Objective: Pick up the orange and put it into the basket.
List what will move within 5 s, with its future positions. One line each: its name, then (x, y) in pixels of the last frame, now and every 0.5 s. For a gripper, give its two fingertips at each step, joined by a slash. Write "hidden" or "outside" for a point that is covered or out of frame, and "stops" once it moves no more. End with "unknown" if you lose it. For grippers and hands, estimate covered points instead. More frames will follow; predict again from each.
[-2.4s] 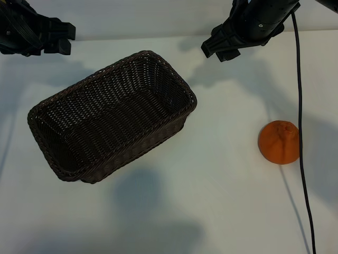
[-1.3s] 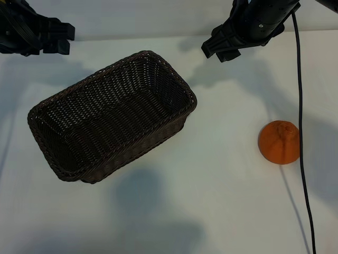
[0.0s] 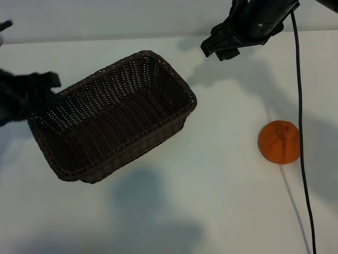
dark brown wicker basket: (112, 117) (112, 117) (112, 117) (112, 117) (116, 116) (127, 116) (130, 117) (136, 114) (138, 105) (140, 93) (141, 81)
robot's left gripper: (30, 111)/(57, 100) (12, 140)/(39, 125) (27, 145)/(52, 130) (43, 144)/(66, 129) (59, 151)/(81, 137) (75, 151)/(80, 148) (73, 148)/(78, 145) (72, 135)/(78, 133) (72, 117)/(78, 116) (62, 99)/(69, 97) (80, 92)/(86, 91)

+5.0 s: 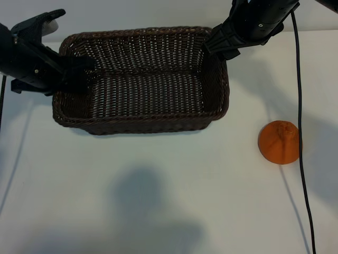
dark brown wicker basket: (142, 80) (147, 92) (147, 98) (147, 98) (149, 102) stops
robot's left gripper: (81, 91)/(87, 89) (90, 102)/(96, 100) (92, 106)/(98, 104) (92, 105)/(98, 104) (90, 107)/(101, 104) (86, 111)/(108, 104) (71, 108)/(94, 103) (44, 79)/(71, 74) (53, 70)/(79, 66) (54, 68)/(79, 63) (54, 67)/(78, 63)
robot's right gripper: (221, 55)/(246, 42) (221, 55)/(246, 42) (221, 55)/(246, 42) (221, 55)/(246, 42) (221, 55)/(246, 42) (222, 57)/(247, 43) (222, 58)/(247, 45) (223, 60)/(248, 46) (227, 64)/(250, 50) (247, 67)/(271, 53) (270, 53)/(298, 38)

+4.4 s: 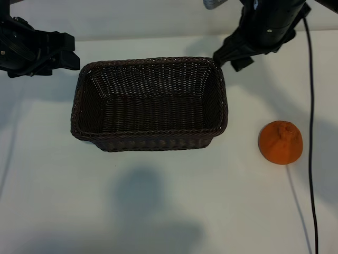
robot's left gripper: (54, 69)/(79, 64) (54, 67)/(78, 63) (52, 67)/(76, 63) (52, 67)/(76, 64) (52, 67)/(76, 64) (52, 67)/(76, 64) (52, 69)/(76, 66) (52, 69)/(76, 66) (52, 69)/(76, 66) (63, 56)/(85, 51) (63, 54)/(86, 49)
robot's right gripper: (237, 67)/(261, 53) (267, 55)/(294, 40) (280, 48)/(310, 34) (284, 96)/(310, 83) (280, 125)/(306, 119) (272, 129)/(296, 124) (271, 128)/(294, 124) (271, 129)/(294, 125) (271, 130)/(294, 126) (268, 132)/(290, 128) (269, 132)/(289, 128)

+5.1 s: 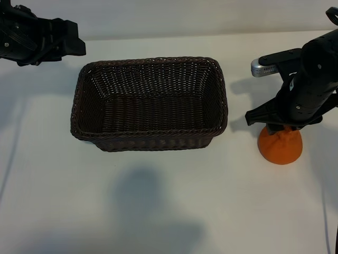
orange: (280, 142) (280, 142) (280, 142) (281, 141) (286, 111) (248, 95) (206, 91) (189, 93) (182, 99) (185, 110) (184, 115)
robot's right gripper: (270, 131)/(290, 127) (270, 130)/(291, 126) (269, 139)/(289, 134) (277, 137)/(281, 136) (285, 106)/(290, 104) (258, 82)/(262, 81) (211, 84)/(214, 83) (180, 83)/(184, 82) (180, 82)/(184, 80) (181, 104)/(184, 102) (180, 110)/(184, 108)

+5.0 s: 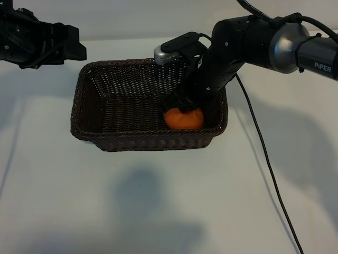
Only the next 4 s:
robot's right gripper: (180, 110)/(184, 108) (177, 117)/(189, 111) (167, 111)/(190, 100) (164, 84)/(187, 73) (191, 64)/(215, 49) (204, 51)/(230, 38) (210, 73)/(235, 60) stops

